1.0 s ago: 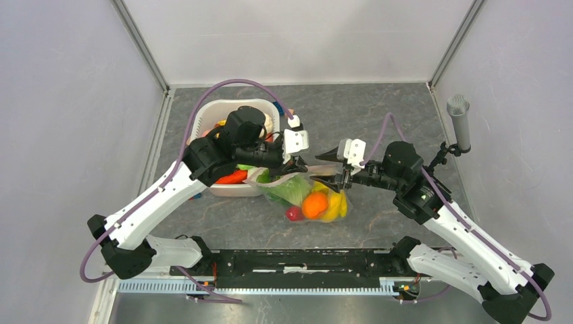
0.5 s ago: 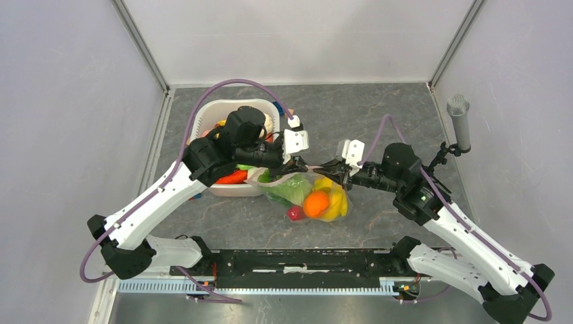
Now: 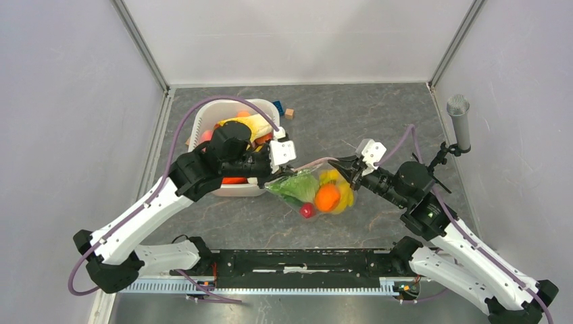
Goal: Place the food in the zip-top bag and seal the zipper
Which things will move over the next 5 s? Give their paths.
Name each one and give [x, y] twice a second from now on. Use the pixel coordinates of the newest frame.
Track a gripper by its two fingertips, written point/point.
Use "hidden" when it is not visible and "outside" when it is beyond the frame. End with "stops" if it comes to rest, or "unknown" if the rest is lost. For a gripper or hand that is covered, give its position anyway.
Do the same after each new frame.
clear zip-top bag with pink zipper: [315, 187] [322, 180] [323, 175] [324, 164] [323, 141] [307, 165] [311, 176] [315, 187] [337, 183] [335, 182] [328, 182]
green and white lettuce: [298, 187] [309, 180] [312, 169] [314, 152] [312, 128] [299, 154] [302, 161] [306, 173] [330, 179] [325, 180] [314, 179]
orange fruit: [327, 198] [338, 192] [336, 188] [333, 177] [330, 153] [314, 172] [319, 177] [324, 181] hidden hidden [331, 185]
yellow banana bunch: [338, 192] [346, 187] [348, 188] [349, 184] [349, 160] [330, 162] [338, 171] [338, 173] [345, 164] [341, 163] [335, 164]
small red fruit: [307, 210] [318, 204] [315, 196] [311, 181] [312, 154] [306, 170] hidden hidden [311, 155] hidden hidden
slim dark green vegetable: [290, 200] [303, 193] [302, 182] [301, 163] [303, 132] hidden hidden hidden [318, 163] [311, 164] [302, 166]
robot's left gripper: [293, 171]/[293, 171] [284, 171]/[284, 171] [277, 172]/[277, 172] [257, 156]/[274, 181] [240, 143]/[263, 162] [225, 141]/[251, 157] [224, 141]/[251, 156] [226, 145]/[252, 159] [230, 144]/[257, 157] [208, 139]/[235, 140] [193, 148]/[219, 138]
robot's right gripper: [330, 158]/[330, 158] [346, 149]/[346, 149] [347, 148]/[347, 148] [345, 140]/[345, 140] [336, 98]/[336, 98] [321, 182]/[322, 180] [317, 164]/[328, 152] [296, 147]/[310, 139] [316, 177]/[331, 161] [339, 159]/[363, 152] [344, 155]/[371, 151]

